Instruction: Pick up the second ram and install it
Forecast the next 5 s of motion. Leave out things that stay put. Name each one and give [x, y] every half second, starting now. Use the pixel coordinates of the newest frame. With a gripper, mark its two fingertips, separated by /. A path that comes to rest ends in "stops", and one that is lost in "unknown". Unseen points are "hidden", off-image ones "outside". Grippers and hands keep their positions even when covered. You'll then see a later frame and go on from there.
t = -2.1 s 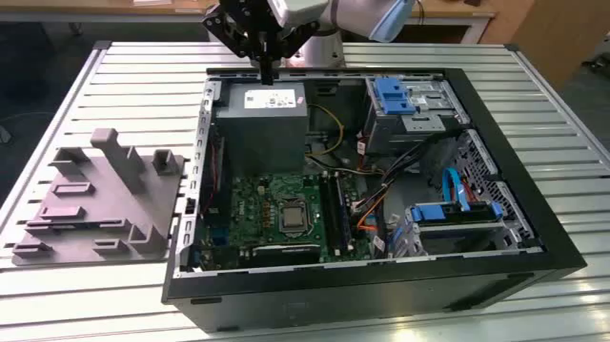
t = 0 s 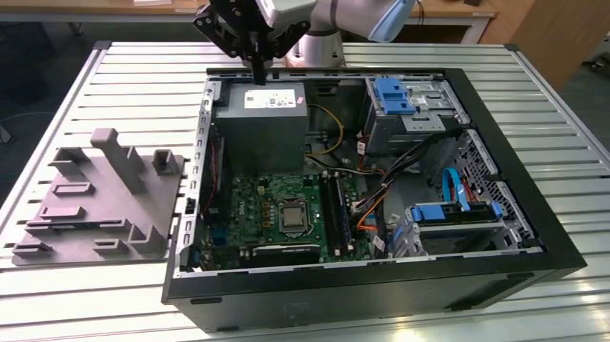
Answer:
gripper: [263, 89]/[263, 89] [258, 89]/[258, 89] [251, 89]/[251, 89] [245, 90]/[244, 90] [238, 90]/[238, 90] [230, 90]/[230, 90] [222, 90]/[222, 90] [212, 91]/[212, 91] [202, 91]/[202, 91] [193, 91]/[193, 91] [183, 91]/[183, 91]

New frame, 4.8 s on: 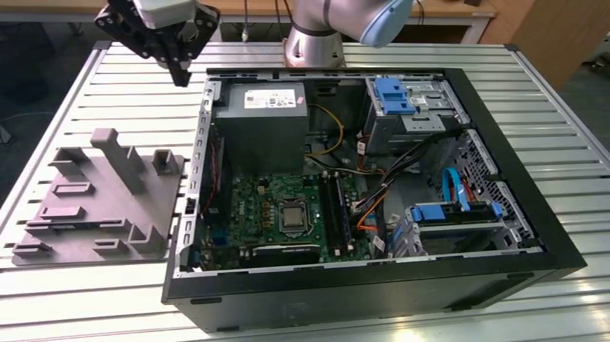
gripper: [187, 91]/[187, 91] [177, 92]/[177, 92] [169, 92]/[169, 92] [161, 92]/[160, 92] [151, 93]/[151, 93] [141, 94]/[141, 94] [131, 94]/[131, 94] [121, 95]/[121, 95] [110, 95]/[110, 95] [103, 96]/[103, 96] [97, 98]/[97, 98]

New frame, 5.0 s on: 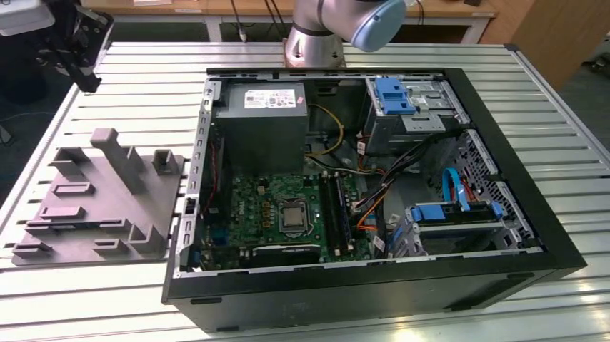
gripper: [97, 98]/[97, 98] [92, 100]/[92, 100] [88, 103]/[88, 103] [85, 105]/[85, 105] [82, 108]/[82, 108] [80, 112]/[80, 112] [78, 115]/[78, 115] [77, 119]/[76, 119] [75, 122]/[75, 122] [74, 126]/[73, 126] [73, 130]/[73, 130]

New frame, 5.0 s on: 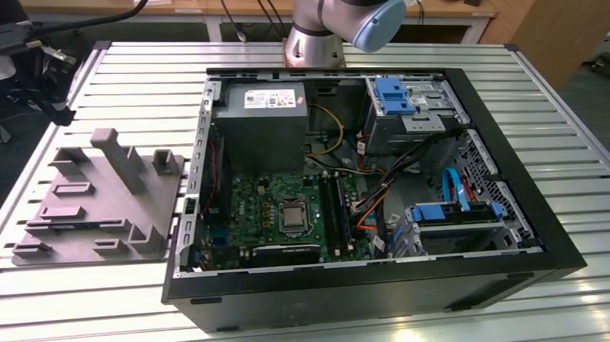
gripper: [73, 130]/[73, 130] [71, 134]/[71, 134] [69, 137]/[69, 137] [66, 141]/[66, 141] [63, 144]/[63, 144] [61, 147]/[61, 147] [58, 151]/[58, 151] [56, 155]/[56, 155] [55, 159]/[54, 159] [54, 163]/[53, 163] [52, 166]/[52, 166]

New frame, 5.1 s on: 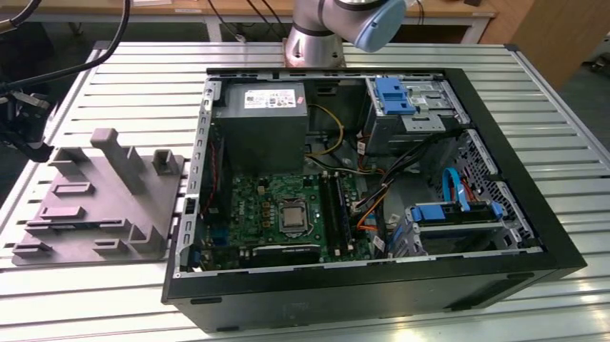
gripper: [52, 166]/[52, 166] [50, 169]/[50, 169] [48, 173]/[48, 173] [47, 177]/[47, 177] stops

